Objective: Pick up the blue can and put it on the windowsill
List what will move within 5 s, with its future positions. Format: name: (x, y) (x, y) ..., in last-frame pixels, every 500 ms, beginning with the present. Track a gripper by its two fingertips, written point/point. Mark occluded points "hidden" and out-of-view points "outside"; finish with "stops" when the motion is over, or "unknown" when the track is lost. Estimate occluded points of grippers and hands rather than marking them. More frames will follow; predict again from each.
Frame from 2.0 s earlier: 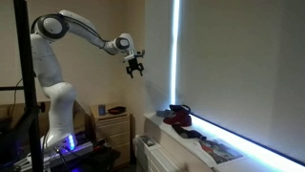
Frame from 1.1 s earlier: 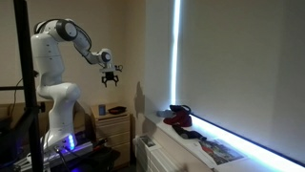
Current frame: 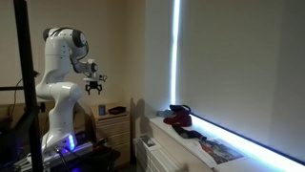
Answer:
gripper: (99, 95)/(90, 95) (99, 96)/(90, 97) (98, 99)/(91, 98) (98, 99)/(91, 98) (100, 99)/(94, 98) (103, 103)/(97, 102) (104, 106)/(99, 105) (104, 106)/(99, 105) (104, 107)/(99, 107) stops

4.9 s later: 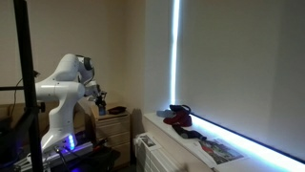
blue can: (102, 110) (103, 106) (103, 102) (107, 97) (114, 93) (120, 93) (128, 97) (138, 100) (147, 104) (152, 105) (152, 110)
gripper: (105, 109)/(100, 108) (105, 109)/(100, 108) (105, 106)/(101, 105) (109, 95)/(104, 95) (118, 89)/(115, 90) (118, 89)/(116, 89) (133, 95)/(133, 95) (144, 95)/(146, 95) (146, 102)/(150, 102) (150, 104)/(155, 103) (149, 110)/(155, 108)

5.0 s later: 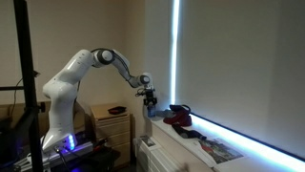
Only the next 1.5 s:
blue can: (152, 110) (156, 112) (159, 115) (159, 115)
gripper: (149, 110)/(155, 108) (153, 111)/(160, 110) (155, 114)/(162, 113) (156, 113)/(164, 112)

